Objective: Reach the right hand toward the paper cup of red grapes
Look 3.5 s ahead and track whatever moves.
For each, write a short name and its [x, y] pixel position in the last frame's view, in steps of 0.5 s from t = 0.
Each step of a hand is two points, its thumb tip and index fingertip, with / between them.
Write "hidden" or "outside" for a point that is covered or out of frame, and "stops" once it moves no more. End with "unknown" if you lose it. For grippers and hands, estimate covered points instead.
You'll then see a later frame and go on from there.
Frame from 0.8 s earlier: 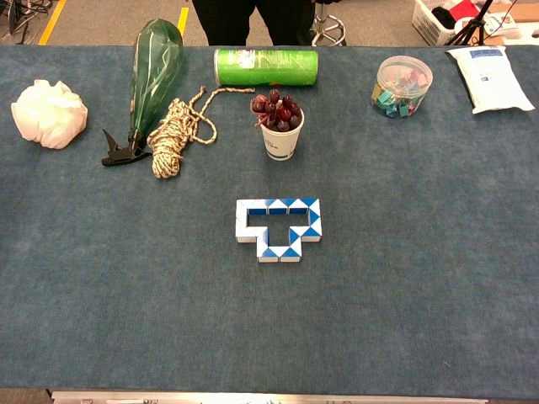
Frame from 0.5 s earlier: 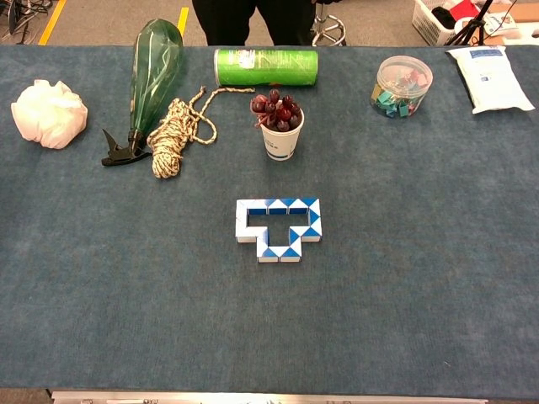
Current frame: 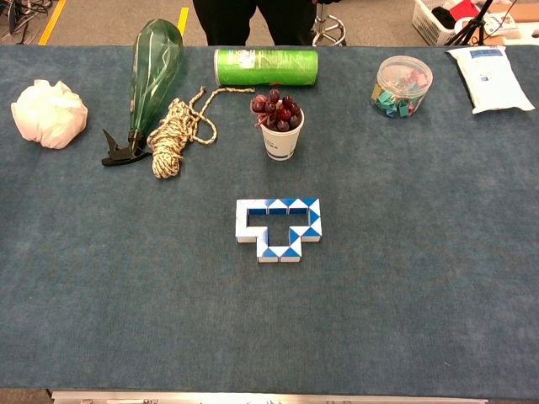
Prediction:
right robot hand: outside outside outside outside outside outside [448, 37]/[385, 9] [417, 61]/[351, 22]

